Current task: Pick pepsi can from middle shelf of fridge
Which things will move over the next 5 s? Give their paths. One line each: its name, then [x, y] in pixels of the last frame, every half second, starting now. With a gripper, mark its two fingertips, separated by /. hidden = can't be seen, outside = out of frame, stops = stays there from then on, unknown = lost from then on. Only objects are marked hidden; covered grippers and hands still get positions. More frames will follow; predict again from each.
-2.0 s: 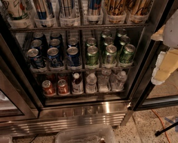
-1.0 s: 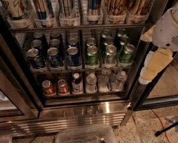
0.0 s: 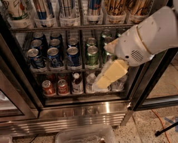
robot gripper: [93, 88]/[104, 47] [79, 91]/[94, 51] [64, 93]/[83, 55] [55, 94]/[77, 57] [56, 91]/[80, 56] [59, 89]/[87, 59] [59, 84]/[93, 58] [59, 83]/[94, 57] [59, 81]/[94, 57] [56, 83]/[92, 58] [45, 90]/[82, 62]

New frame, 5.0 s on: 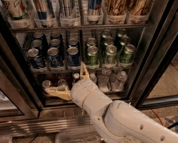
robot gripper: [45, 90]/[82, 62] [45, 90]/[82, 67] [46, 89]/[82, 67] [45, 89]/[81, 67] [44, 89]/[80, 68] [42, 88]/[78, 68] [44, 83]/[73, 68] [53, 77]/[65, 71] [58, 75]/[60, 73] [54, 76]/[64, 71] [50, 78]/[68, 69]

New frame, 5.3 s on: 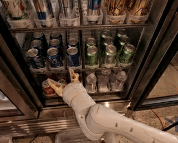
robot gripper: [48, 79]/[70, 68] [49, 76]/[68, 66] [50, 72]/[68, 63] [50, 69]/[67, 59] [48, 67]/[65, 57] [47, 64]/[63, 55] [45, 63]/[62, 54] [45, 62]/[62, 54] stops

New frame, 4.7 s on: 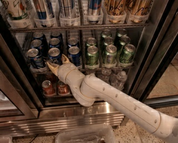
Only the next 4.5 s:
blue Pepsi can: [56, 58] [56, 57] [55, 57] [55, 56] [57, 54] [48, 56] [45, 60] [52, 67] [59, 74] [64, 79]
robot gripper: [47, 62]/[62, 54] [46, 61]/[62, 53] [46, 60]/[62, 52] [45, 60]/[62, 52] [47, 61]/[64, 51] [38, 65]/[55, 53] [36, 70]/[52, 56] [44, 78]/[59, 63] [51, 86]/[67, 69] [56, 91]/[72, 73]

